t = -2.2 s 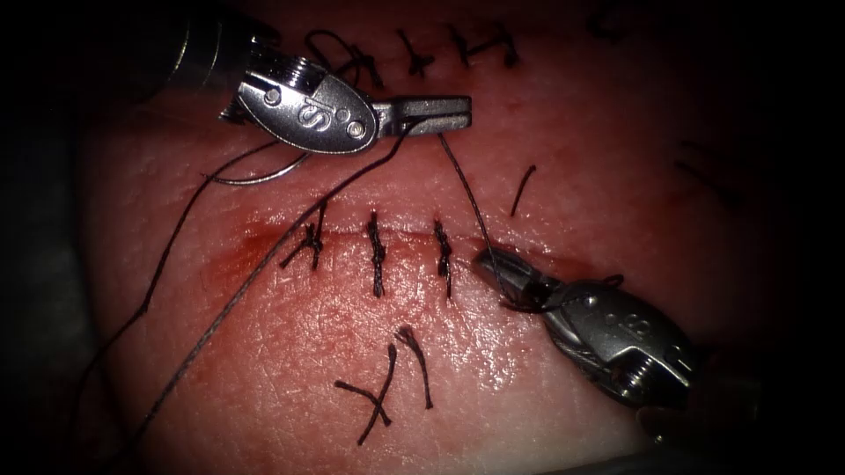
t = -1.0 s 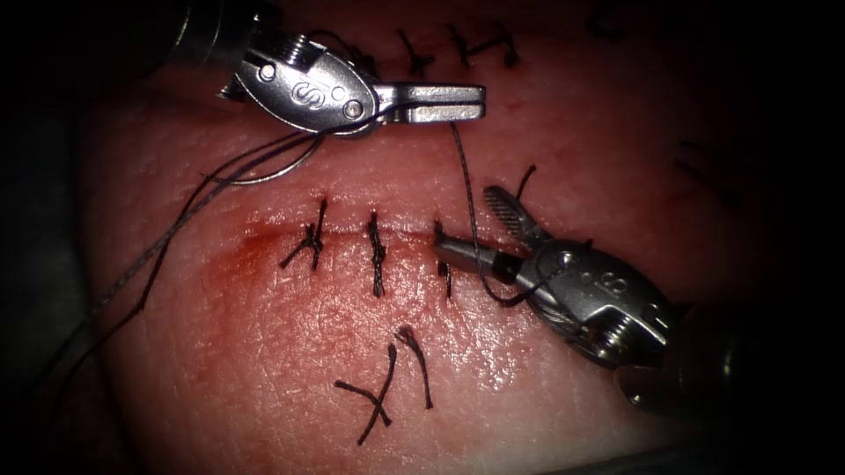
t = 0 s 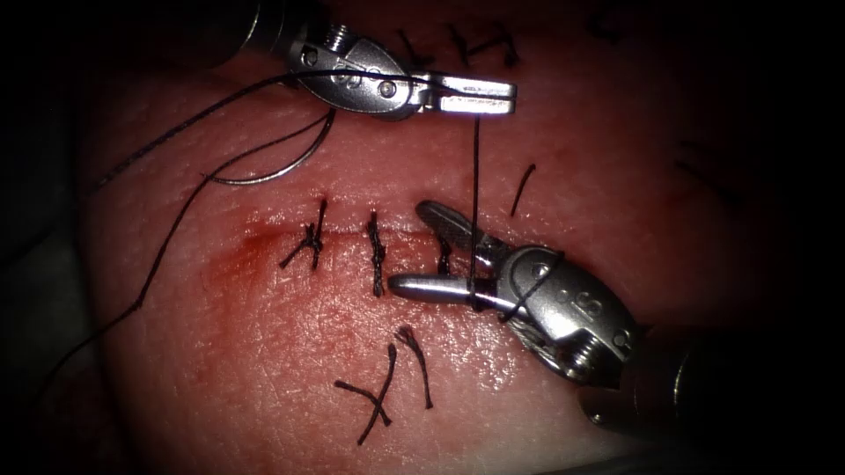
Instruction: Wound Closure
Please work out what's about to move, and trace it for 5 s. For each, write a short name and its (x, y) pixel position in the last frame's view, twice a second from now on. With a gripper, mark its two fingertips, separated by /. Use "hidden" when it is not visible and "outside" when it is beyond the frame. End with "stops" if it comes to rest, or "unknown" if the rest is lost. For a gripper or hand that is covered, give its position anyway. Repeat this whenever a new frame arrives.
black suture thread: (275, 198) (276, 230) (277, 261) (289, 277) (302, 293) (317, 303) (318, 300) (318, 298) stops
left gripper: (515, 91)/(514, 107) (514, 156)/(512, 171) (512, 222)/(510, 235) (512, 247)/(510, 261) (518, 270)/(516, 285) (542, 282)/(541, 298) (542, 265)/(541, 281) (545, 256)/(544, 273) (547, 249)/(546, 266) (544, 247)/(543, 264) (540, 247)/(539, 264)
right gripper: (391, 284)/(420, 207) (420, 237)/(455, 175) (449, 190)/(490, 144) (458, 209)/(503, 166) (469, 226)/(517, 187) (485, 234)/(534, 199) (499, 225)/(545, 194) (497, 209)/(545, 179) (494, 194)/(541, 165) (481, 182)/(530, 153) (482, 178)/(523, 153)

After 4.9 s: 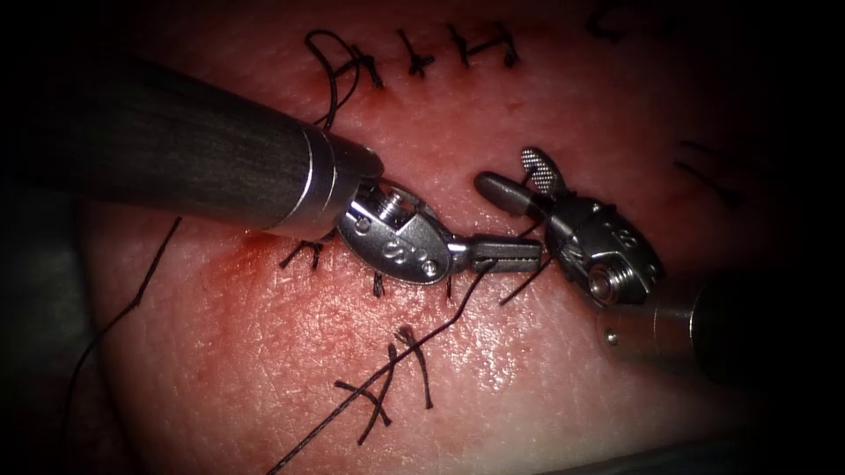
black suture thread: (314, 293) (312, 293) (306, 287) (298, 269) (300, 256) (314, 247) (326, 242) (337, 233) (349, 218) (354, 210) (360, 206)
left gripper: (541, 247)/(540, 264) (536, 249)/(535, 267) (526, 228)/(525, 245) (498, 167)/(497, 183) (506, 131)/(506, 145) (539, 81)/(539, 94) (553, 64)/(551, 77) (569, 36)/(568, 47) (576, 0)/(576, 8) outside outside
right gripper: (478, 179)/(527, 150) (498, 170)/(506, 164) (498, 179)/(505, 171) (498, 196)/(505, 188) (502, 235)/(510, 226) (502, 270)/(512, 261) (507, 312)/(516, 302) (499, 350)/(509, 340) (474, 383)/(485, 374) (457, 386)/(468, 377) (453, 387)/(463, 377)

